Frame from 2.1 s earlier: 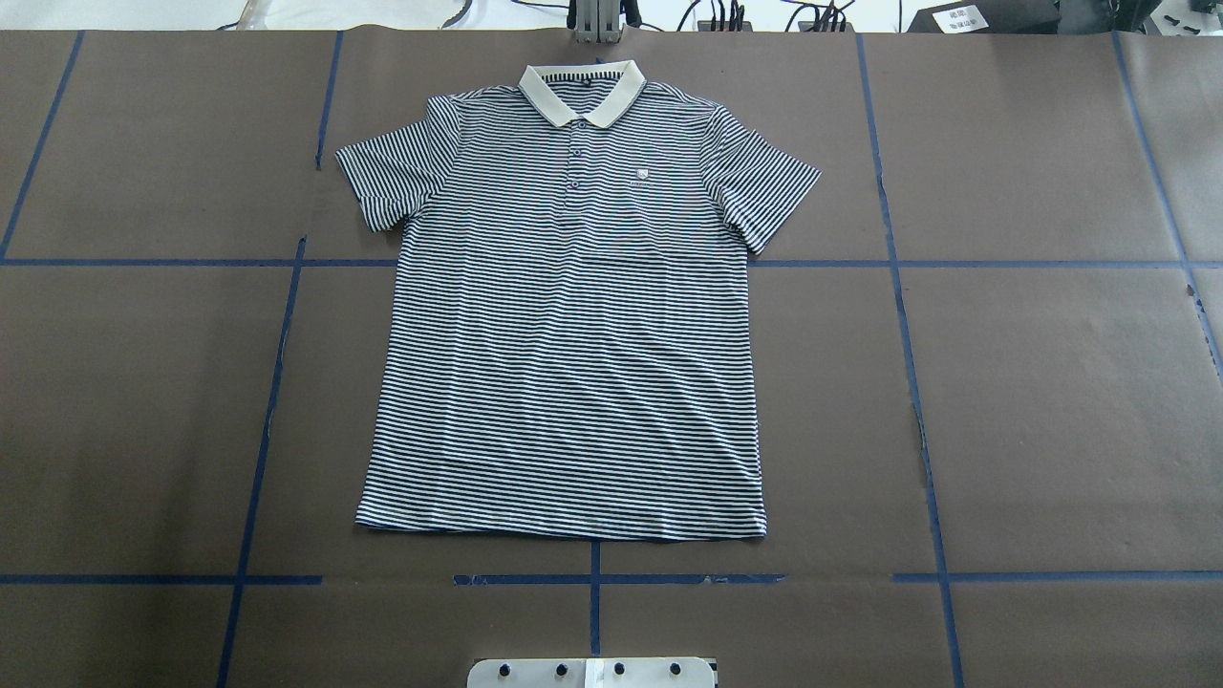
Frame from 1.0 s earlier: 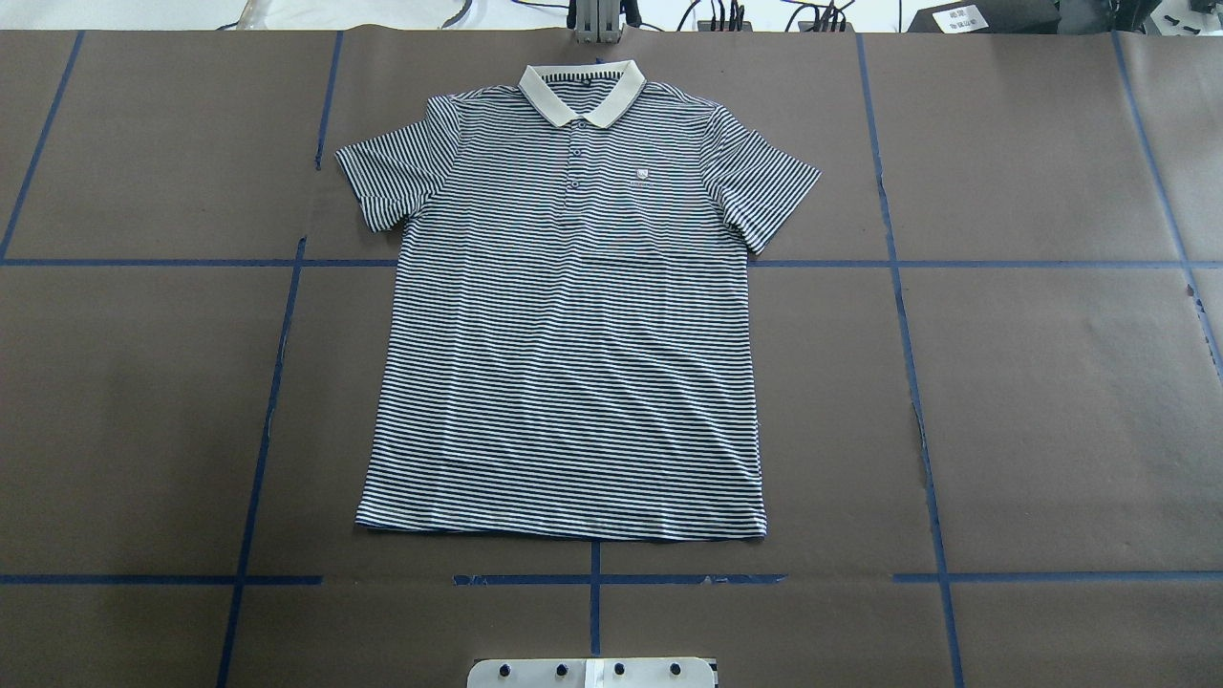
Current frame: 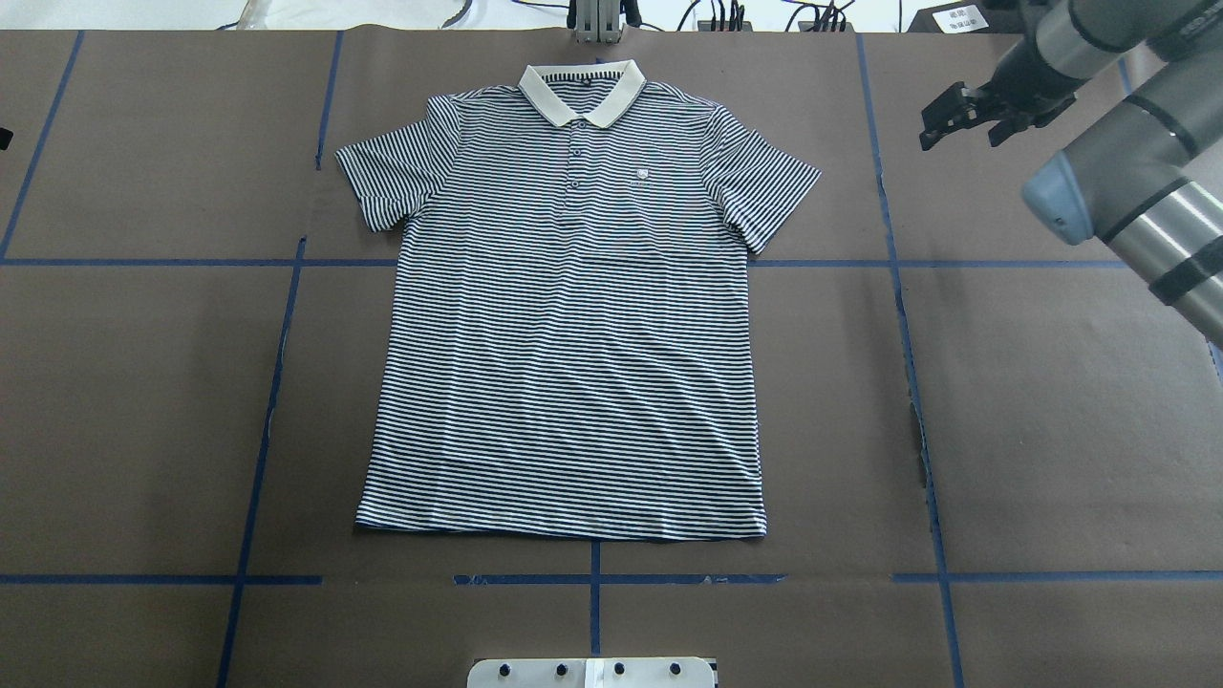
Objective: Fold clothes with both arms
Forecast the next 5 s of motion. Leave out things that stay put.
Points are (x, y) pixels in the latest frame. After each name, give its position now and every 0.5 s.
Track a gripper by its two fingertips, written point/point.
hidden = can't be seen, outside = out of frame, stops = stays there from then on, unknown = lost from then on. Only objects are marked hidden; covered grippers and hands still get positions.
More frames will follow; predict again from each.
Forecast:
robot's left gripper: outside/(10, 144) outside/(34, 126) outside/(36, 122) outside/(37, 120) outside/(38, 120) outside/(39, 118) outside/(40, 117) outside/(40, 116) outside/(40, 117) outside/(41, 116) (9, 89)/(67, 110)
robot's right gripper: (917, 146)/(980, 142) (811, 148)/(871, 148) (785, 164)/(845, 162) (784, 178)/(838, 175) (789, 182)/(832, 179) (792, 179)/(818, 177) (786, 165)/(788, 165) (725, 143)/(726, 143) (661, 156)/(663, 156) (635, 163)/(639, 162) (623, 161)/(667, 152)

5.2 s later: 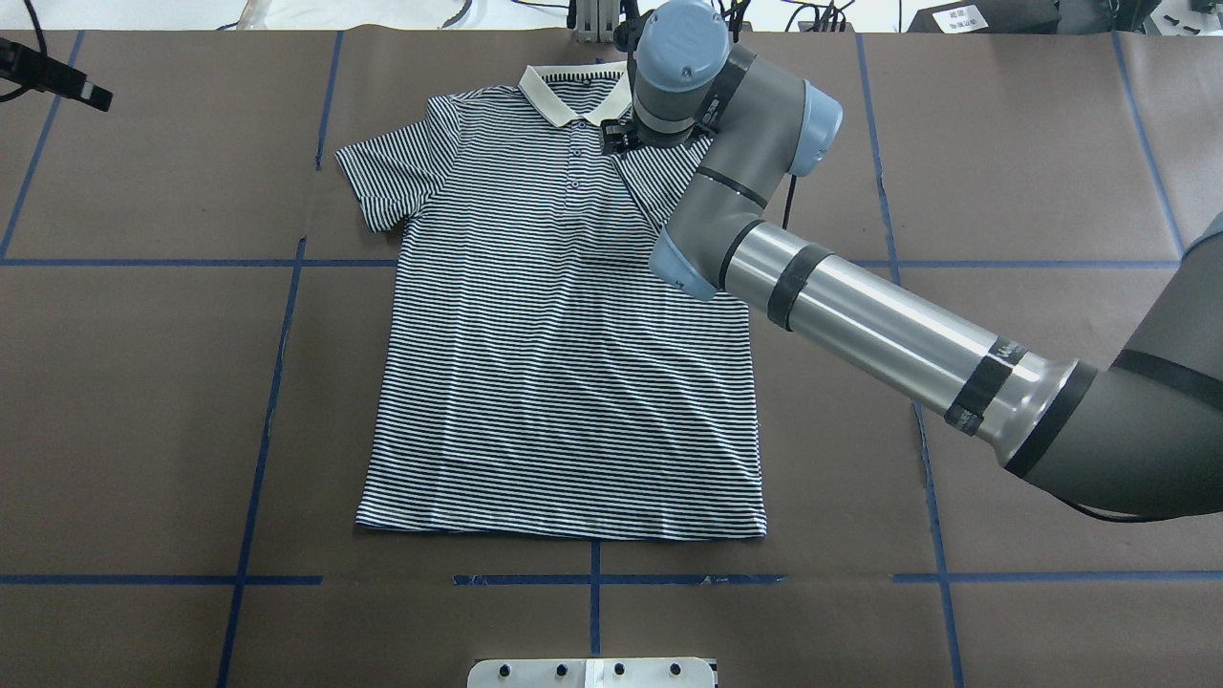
robot's left gripper: (57, 87)/(115, 105) (233, 111)/(297, 117) (312, 137)/(373, 137) (323, 147)/(383, 147) (323, 145)/(380, 145) (325, 149)/(382, 148) (334, 152)/(383, 152) (369, 146)/(373, 146) (419, 139)/(421, 139) (505, 150)/(507, 149) (509, 138)/(525, 132)
robot's right gripper: (626, 152)/(682, 143) (668, 160)/(736, 158) (700, 189)/(770, 196) (694, 188)/(764, 199) (693, 188)/(764, 199) (693, 188)/(763, 199) (694, 188)/(764, 199) (695, 189)/(765, 200) stops

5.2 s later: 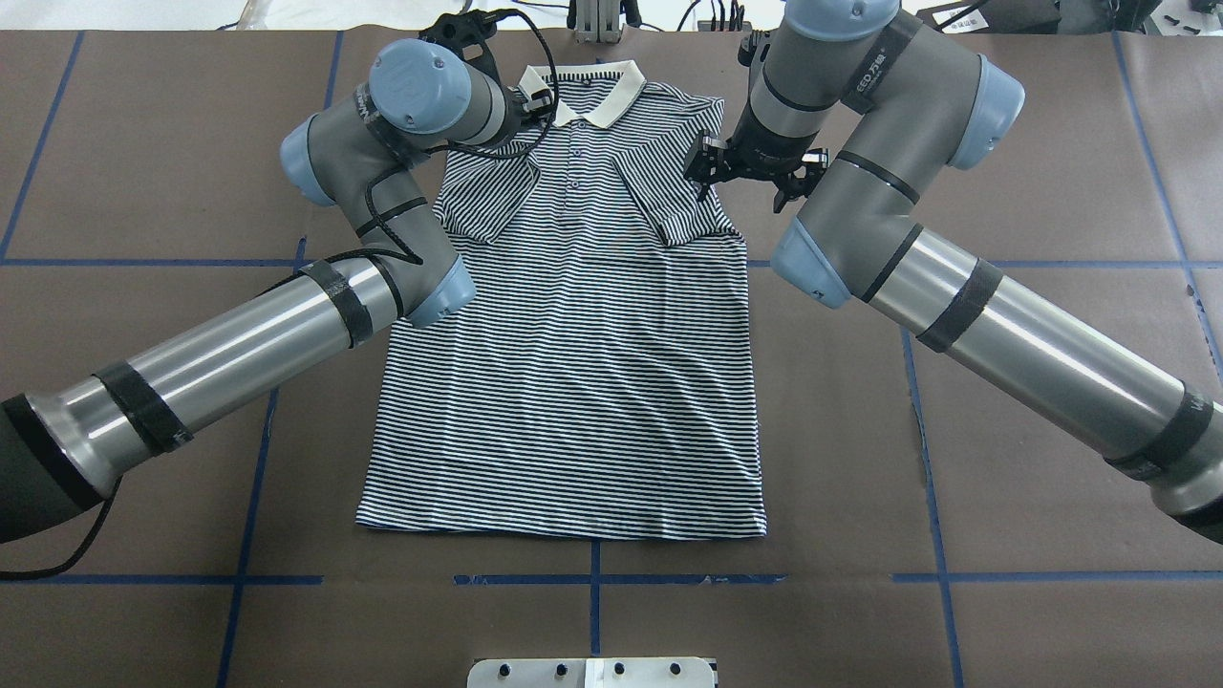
robot's left gripper: (508, 136)/(540, 125) (488, 169)/(548, 153) (387, 221)/(455, 217) (333, 246)/(402, 246) (331, 249)/(400, 249) (329, 249)/(399, 249) (330, 250)/(399, 251) (331, 252)/(400, 252) (331, 255)/(400, 253) (321, 360)/(390, 337) (338, 505)/(407, 472)
robot's right gripper: (703, 197)/(772, 207) (700, 217)/(767, 230) (686, 333)/(755, 350) (714, 477)/(786, 496) (725, 519)/(798, 537) (728, 527)/(790, 541) (743, 531)/(770, 538) (747, 531)/(760, 534) (749, 526)/(751, 526) (745, 520)/(747, 520) (745, 511)/(747, 512)

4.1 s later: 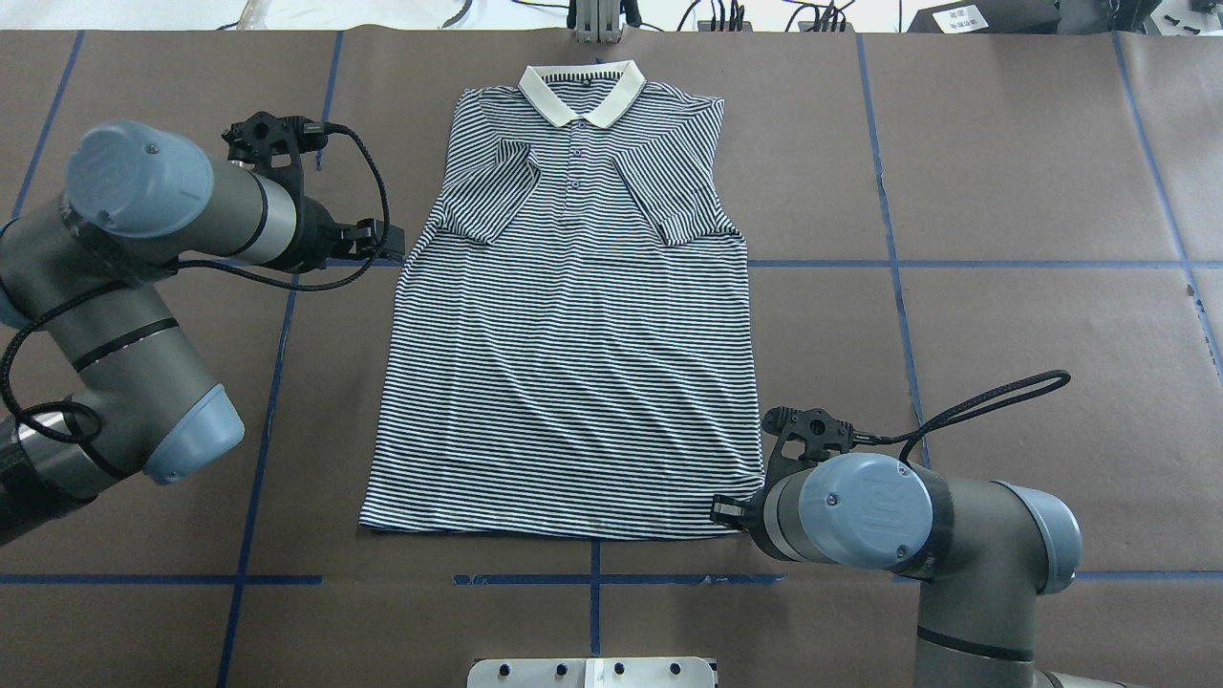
striped polo shirt: (569, 321) (569, 321) (569, 321) (569, 321) (569, 321) (569, 319) (569, 319) (573, 327) (578, 375) (575, 443) (572, 403)
robot's left gripper: (329, 264)/(398, 258) (322, 407)/(391, 380) (342, 529)/(411, 495) (345, 545)/(409, 514) (349, 539)/(404, 512) (361, 529)/(393, 513) (373, 520)/(376, 518) (383, 515)/(385, 515) (403, 595)/(405, 594) outside (385, 537)/(387, 536)
robot's right gripper: (748, 524)/(750, 525) (745, 517)/(747, 518) (745, 510)/(747, 510) (745, 509)/(748, 510) (746, 508)/(748, 509) (747, 508)/(749, 508) (747, 508)/(749, 508) (747, 509)/(749, 509) (793, 550)/(795, 550) (824, 614)/(827, 615) (777, 459)/(779, 460)

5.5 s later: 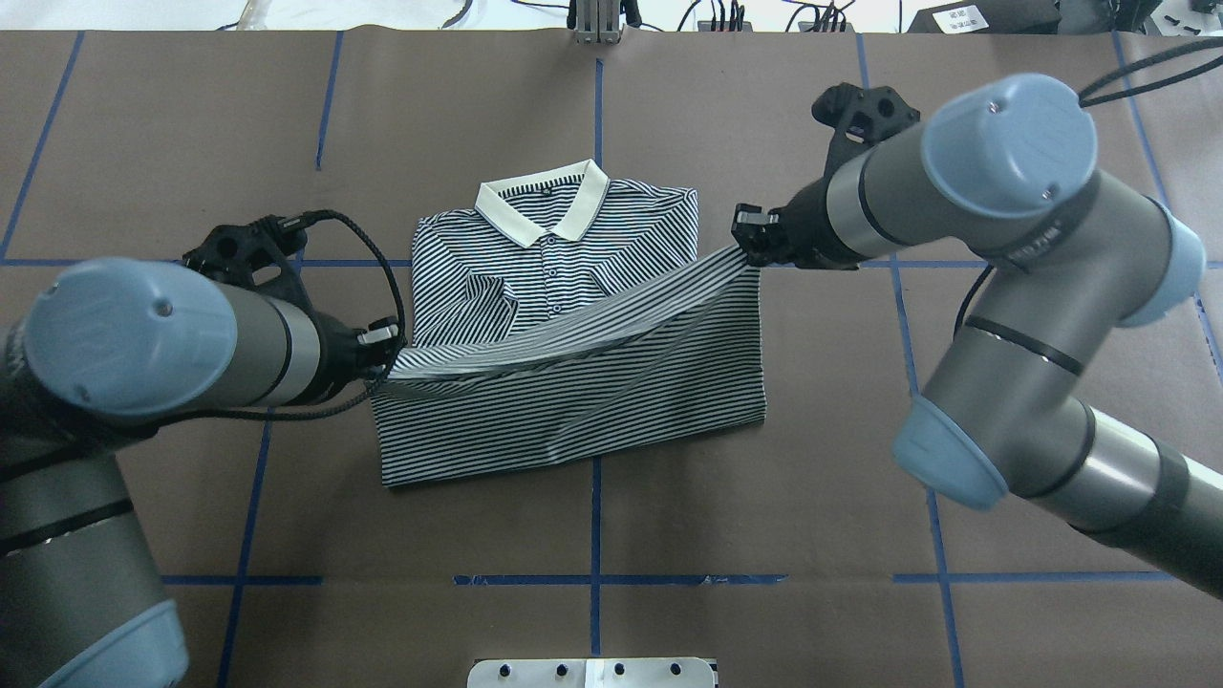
striped polo shirt: (569, 331) (561, 314) (562, 303) stops
robot's left gripper: (374, 367)/(376, 367) (383, 262)/(385, 261) (377, 217)/(378, 216) (381, 207)/(382, 206) (390, 204)/(393, 202) (366, 216)/(417, 189) (363, 216)/(425, 183) (378, 220)/(441, 186) stops
robot's right gripper: (752, 260)/(754, 260) (717, 188)/(720, 189) (724, 183)/(726, 184) (718, 171)/(720, 172) (712, 166)/(714, 167) (700, 164)/(723, 172) (679, 174)/(740, 197) (692, 286)/(758, 305) (705, 341)/(772, 356) (720, 358)/(774, 369) (738, 367)/(751, 369)

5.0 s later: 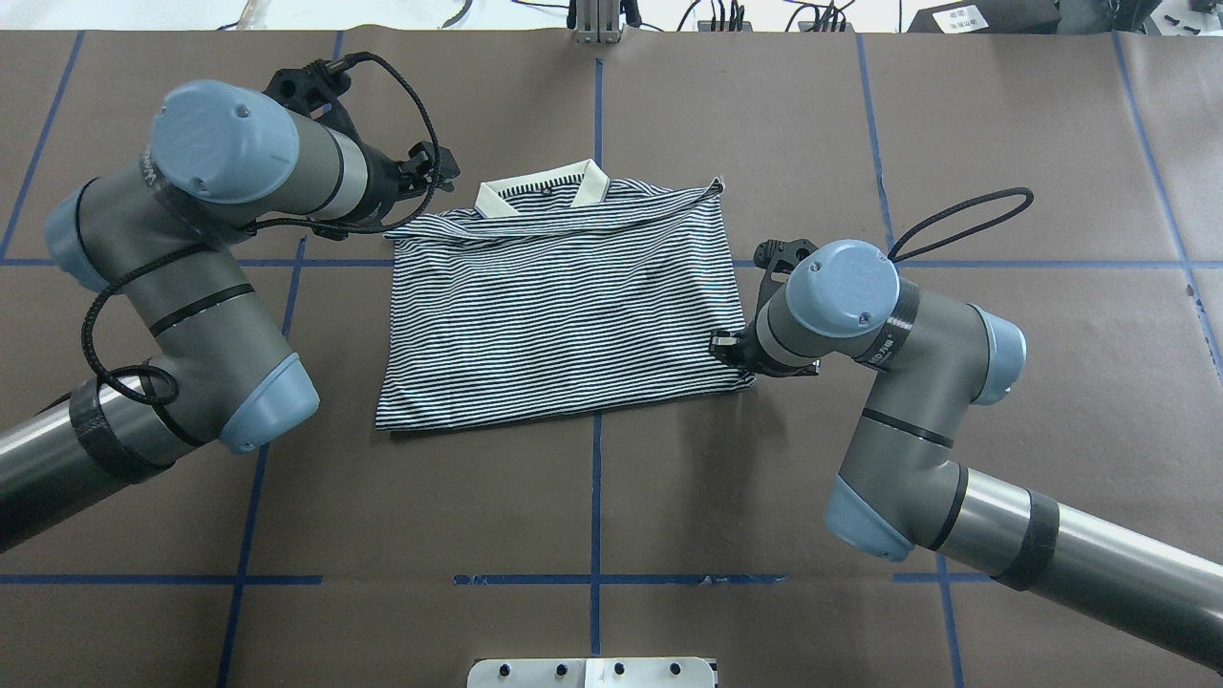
striped polo shirt: (566, 302) (575, 307) (626, 348) (685, 435) (699, 458) (698, 459) (697, 461) (697, 461) (697, 461) (689, 457) (653, 433)
robot's left gripper: (382, 220)/(446, 185) (383, 219)/(448, 184) (391, 221)/(455, 185) (412, 244)/(477, 209) (432, 292)/(499, 256) (446, 449)/(505, 406) (458, 522)/(512, 478) (461, 512)/(509, 472) (472, 490)/(495, 471) (474, 446)/(475, 445) (443, 340)/(445, 339)
robot's right gripper: (739, 367)/(749, 369) (754, 370)/(756, 370) (808, 433)/(810, 433) (855, 587)/(857, 587) (819, 607)/(847, 613) (746, 482)/(824, 510) (738, 448)/(817, 478) stops

